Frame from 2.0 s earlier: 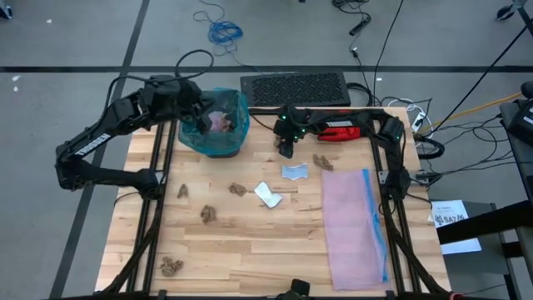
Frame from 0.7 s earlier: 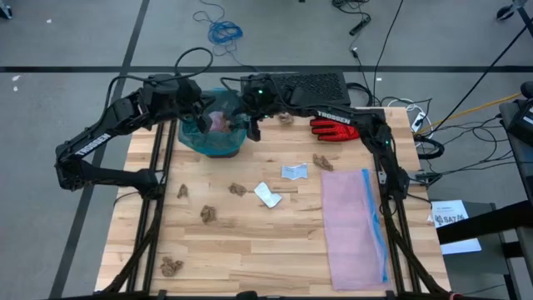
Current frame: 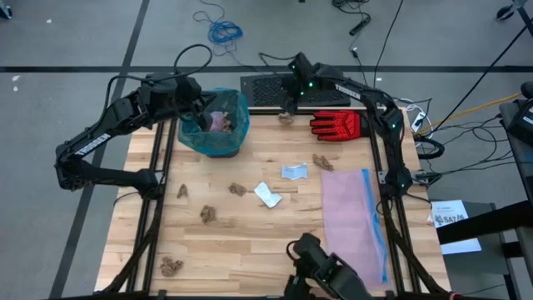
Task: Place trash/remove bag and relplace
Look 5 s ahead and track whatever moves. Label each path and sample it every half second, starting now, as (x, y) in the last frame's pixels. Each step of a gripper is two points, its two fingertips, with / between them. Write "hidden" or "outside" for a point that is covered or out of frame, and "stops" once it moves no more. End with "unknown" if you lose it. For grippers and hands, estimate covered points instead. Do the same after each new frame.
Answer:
crumpled brown paper: (286, 118) (286, 118) (290, 118) (271, 114) (250, 115) (229, 118) (223, 122) (222, 125) stops
crumpled brown paper: (322, 163) (322, 163) (322, 163) (322, 163) (322, 163) (322, 163) (322, 163) (322, 163) (319, 159) (303, 144) (288, 129)
robot's left gripper: (216, 95)/(216, 95) (216, 95)/(216, 95) (215, 97)/(215, 97) (215, 97)/(215, 97) (215, 95)/(215, 95) (215, 94)/(215, 94) (214, 97)/(214, 97) (214, 101)/(214, 101) (214, 101)/(214, 101) (186, 95)/(186, 95) (176, 105)/(176, 105)
robot's right gripper: (281, 107)/(285, 98) (284, 122)/(288, 113) (285, 120)/(286, 120) (263, 113)/(263, 113) (230, 106)/(230, 106) (224, 113)/(225, 106) (272, 127)/(270, 116) (312, 159)/(313, 152) (319, 167)/(322, 159) (307, 153)/(307, 153) (282, 126)/(282, 126)

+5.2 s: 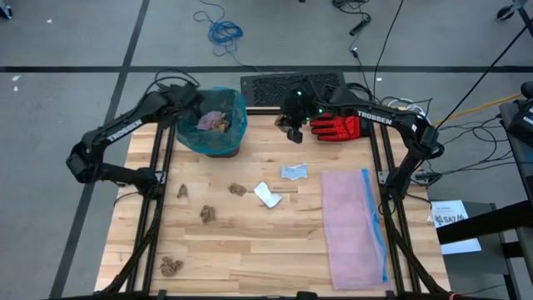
bin with teal liner: (212, 122) (223, 124) (235, 126) (244, 128) stops
crumpled brown paper: (222, 127) (236, 129) (249, 132) (260, 134) stops
crumpled brown paper: (219, 126) (232, 128) (246, 131) (256, 133) stops
crumpled brown paper: (281, 123) (274, 126) (267, 129) (261, 132) stops
robot's left gripper: (178, 109)/(178, 109) (205, 110)/(205, 110) (220, 108)/(220, 108) (221, 100)/(221, 100) (205, 87)/(205, 87) (201, 88)/(201, 88) (201, 89)/(201, 89) stops
robot's right gripper: (279, 124)/(279, 124) (270, 119)/(270, 119) (255, 113)/(255, 111) (253, 121)/(254, 106) (293, 169)/(291, 157) (282, 174)/(284, 162) (284, 178)/(288, 167) (284, 168)/(284, 168) (303, 176)/(304, 174) (307, 176)/(309, 168) (306, 171)/(306, 171)

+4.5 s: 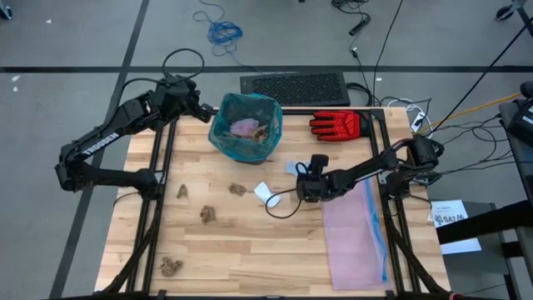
light blue wrapper: (298, 167) (297, 167) (297, 167) (297, 167) (297, 167) hidden hidden (255, 122) (245, 134) stops
robot's left gripper: (200, 92)/(200, 92) (200, 93)/(200, 93) (199, 94)/(199, 94) (199, 95)/(199, 95) (199, 95)/(199, 95) (199, 96)/(199, 96) (199, 96)/(199, 96) (200, 95)/(200, 95) (199, 97)/(199, 97) (199, 97)/(199, 97) (200, 106)/(200, 106)
robot's right gripper: (307, 176)/(309, 168) (306, 171)/(306, 171) (298, 162)/(298, 162) (290, 174)/(292, 168) (286, 173)/(290, 165) (284, 169)/(284, 169) (284, 149)/(284, 149) (257, 119)/(257, 119) (242, 125)/(245, 114) (285, 187)/(282, 179) (274, 202)/(272, 192)

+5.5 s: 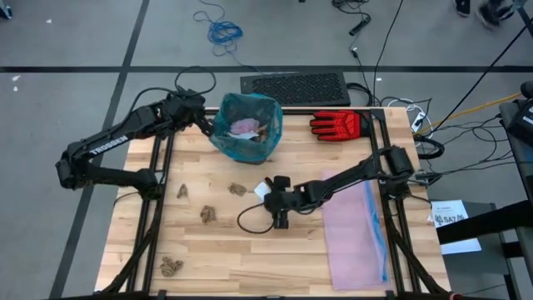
bin with teal liner: (246, 127) (247, 127) (247, 127) (247, 127) (247, 127) (249, 126) (253, 124) stops
light blue wrapper: (243, 135) (243, 135) (243, 135) (243, 135) (244, 135) (246, 134) (250, 131) stops
white wrapper: (266, 194) (261, 193) (250, 178) (252, 129) (256, 128) (261, 126) (265, 124) stops
robot's left gripper: (204, 108)/(204, 108) (208, 112)/(208, 112) (210, 109)/(210, 109) (212, 106)/(212, 106) (224, 125)/(224, 125) (228, 162)/(228, 162) (229, 180)/(229, 180) (236, 189)/(235, 193) (231, 188)/(231, 196) (228, 191)/(228, 191) (223, 166)/(223, 166)
robot's right gripper: (267, 209)/(268, 198) (265, 204)/(265, 204) (259, 181)/(259, 181) (260, 132)/(260, 132) (260, 129)/(263, 121) (280, 143)/(281, 132) (289, 166)/(289, 155) (289, 169)/(288, 158) stops

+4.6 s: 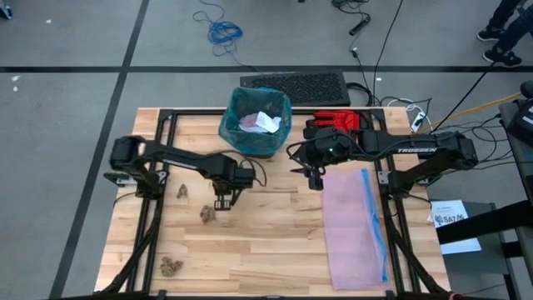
robot's left gripper: (225, 189)/(225, 189) (226, 156)/(226, 156) (238, 107)/(238, 107) (249, 102)/(251, 108) (235, 102)/(239, 113) (201, 132)/(206, 139) (188, 172)/(188, 172) (189, 191)/(189, 191) (181, 187)/(187, 191) (182, 187)/(189, 193) (189, 195)/(190, 196)
robot's right gripper: (290, 170)/(290, 159) (290, 170)/(289, 159) (287, 167)/(287, 156) (287, 162)/(286, 151) (288, 163)/(287, 152) (294, 167)/(293, 156) (297, 183)/(296, 178) (296, 190)/(295, 187) stops

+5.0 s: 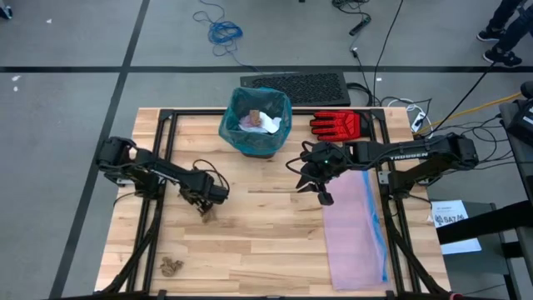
crumpled brown paper: (182, 191) hidden (248, 113) (256, 116) (261, 118) (261, 117) (261, 117) (261, 117) (261, 117) (262, 115) (264, 109)
robot's left gripper: (189, 195)/(190, 196) (213, 183)/(213, 183) (240, 126)/(240, 126) (255, 108)/(255, 109) (251, 113)/(253, 123) (214, 180)/(214, 180) (213, 217)/(213, 217) (206, 212)/(212, 217) (206, 212)/(212, 215) (237, 181)/(237, 181) (251, 116)/(251, 116)

